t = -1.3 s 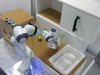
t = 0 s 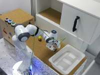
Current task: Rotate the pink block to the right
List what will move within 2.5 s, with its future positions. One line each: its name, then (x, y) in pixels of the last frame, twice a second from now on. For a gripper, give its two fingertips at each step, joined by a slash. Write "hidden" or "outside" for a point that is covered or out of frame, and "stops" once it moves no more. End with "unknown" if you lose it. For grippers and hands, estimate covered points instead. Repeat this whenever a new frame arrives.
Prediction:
pink block: (54, 48) (54, 47) (53, 47) (53, 47) stops
gripper: (55, 47)/(54, 46) (56, 46)/(54, 45) (55, 46)/(53, 45) (53, 45)/(52, 44) (52, 46)/(52, 44) (52, 46)/(53, 45)

